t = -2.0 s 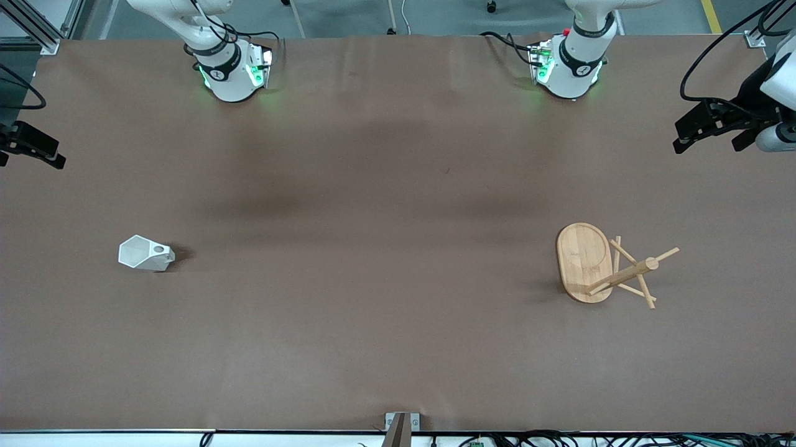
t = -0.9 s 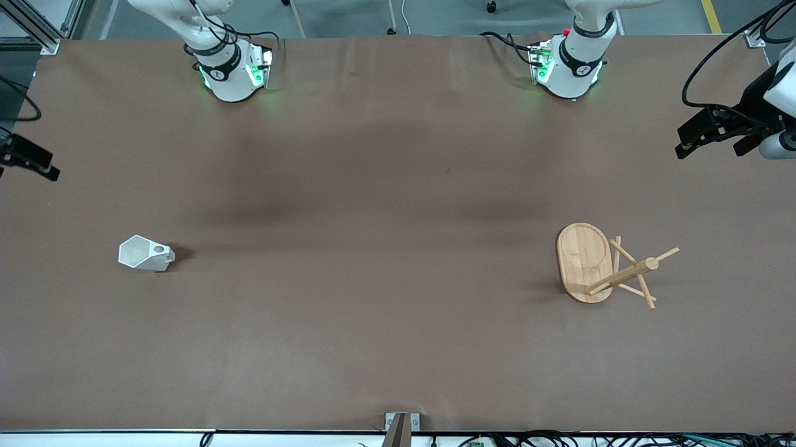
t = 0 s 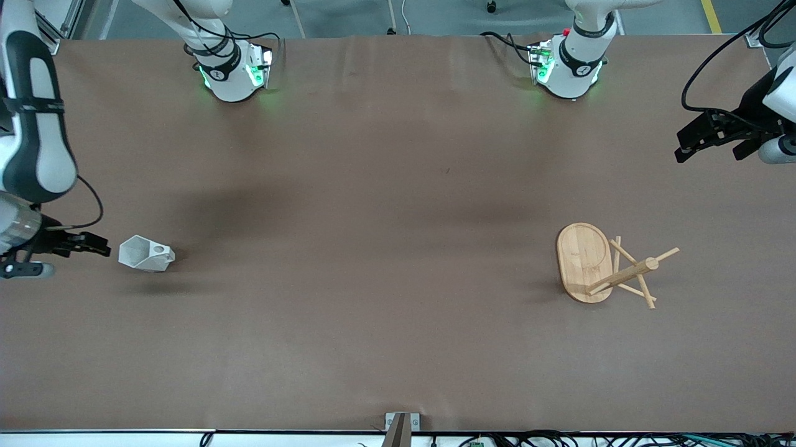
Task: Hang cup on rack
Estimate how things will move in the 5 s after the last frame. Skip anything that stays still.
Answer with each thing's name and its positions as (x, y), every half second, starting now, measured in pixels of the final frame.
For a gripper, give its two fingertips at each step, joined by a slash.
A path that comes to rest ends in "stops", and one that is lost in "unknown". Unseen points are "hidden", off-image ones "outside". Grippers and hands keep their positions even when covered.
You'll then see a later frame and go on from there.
white faceted cup: (146, 253) (146, 253) (146, 254) (147, 253) (151, 243) (184, 227) (248, 197) (300, 164) (327, 131) (349, 107) (358, 98)
robot's left gripper: (681, 158)/(734, 155) (680, 157)/(734, 155) (681, 157)/(735, 154) (681, 158)/(735, 155) (681, 158)/(735, 155) (651, 152)/(703, 155) (528, 112)/(575, 139) (447, 77)/(482, 116) (411, 59)/(440, 100) (401, 62)/(428, 104) (401, 62)/(428, 104)
robot's right gripper: (69, 252)/(106, 252) (104, 248)/(138, 247) (113, 255)/(136, 255) (120, 260)/(121, 260) (113, 251)/(115, 251) (160, 234)/(162, 234) (232, 209)/(233, 208) (292, 172)/(292, 172) (312, 144)/(312, 143) (339, 125)/(339, 124) (346, 119)/(346, 117)

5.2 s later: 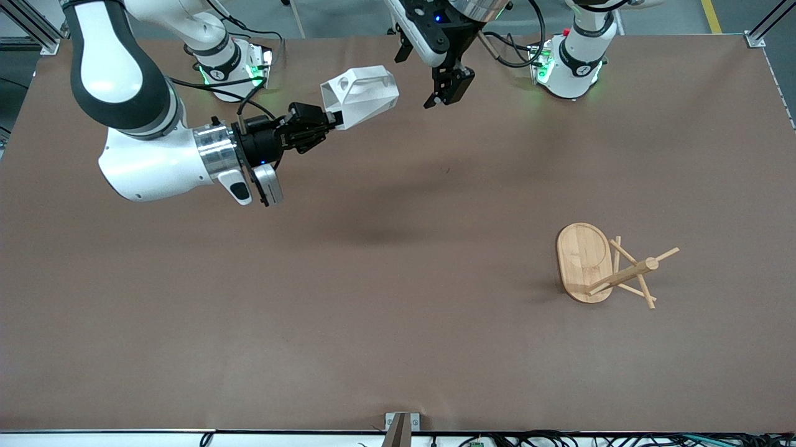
white faceted cup: (359, 96) (363, 93) (366, 93) (374, 92) (378, 94) (382, 101) (392, 116) (427, 147) (468, 182) (510, 216) (551, 232)
robot's left gripper: (400, 63)/(427, 105) (388, 61)/(413, 103) (382, 61)/(408, 103) (377, 69)/(402, 111) (377, 77)/(398, 111) (381, 82)/(402, 116) (392, 95)/(413, 128) (408, 122)/(435, 151) (442, 153)/(475, 178) (496, 194)/(531, 214) (537, 218)/(573, 233)
robot's right gripper: (349, 116)/(349, 115) (352, 114)/(353, 113) (353, 113)/(353, 112) (365, 112)/(366, 111) (370, 115)/(370, 114) (370, 118)/(372, 113) (346, 142)/(353, 116) (255, 196)/(278, 174) (137, 218)/(172, 204) (44, 213)/(94, 203) (4, 187)/(61, 180)

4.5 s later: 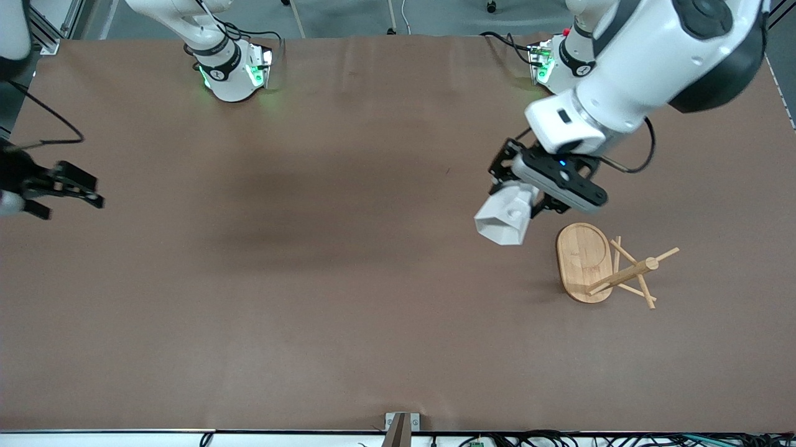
white faceted cup: (506, 215) (548, 231) (583, 243) (584, 232) (585, 224) (586, 226) (587, 227) (589, 236) (595, 246) (600, 250) (606, 260)
robot's left gripper: (492, 191)/(527, 211) (534, 217)/(570, 232) (575, 229)/(611, 237) (580, 214)/(614, 219) (567, 208)/(600, 216) (576, 207)/(606, 221) (579, 209)/(608, 225) (580, 217)/(608, 233) (589, 228)/(618, 243) (592, 231)/(619, 247) (599, 235)/(634, 253)
robot's right gripper: (54, 214)/(102, 204) (3, 191)/(60, 183) (18, 175)/(72, 172) (28, 172)/(80, 171) (28, 171)/(80, 172) (12, 169)/(65, 169) (0, 159)/(54, 160) stops

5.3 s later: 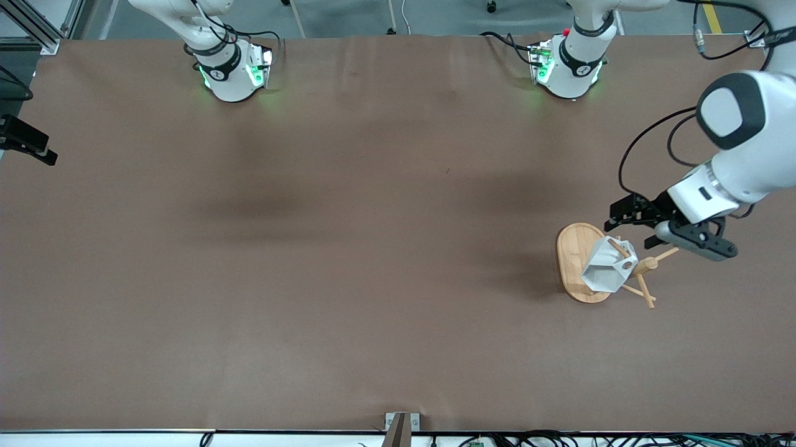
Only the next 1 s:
robot's left gripper: (609, 228)/(646, 243) (644, 189)/(689, 196) (659, 179)/(710, 185)

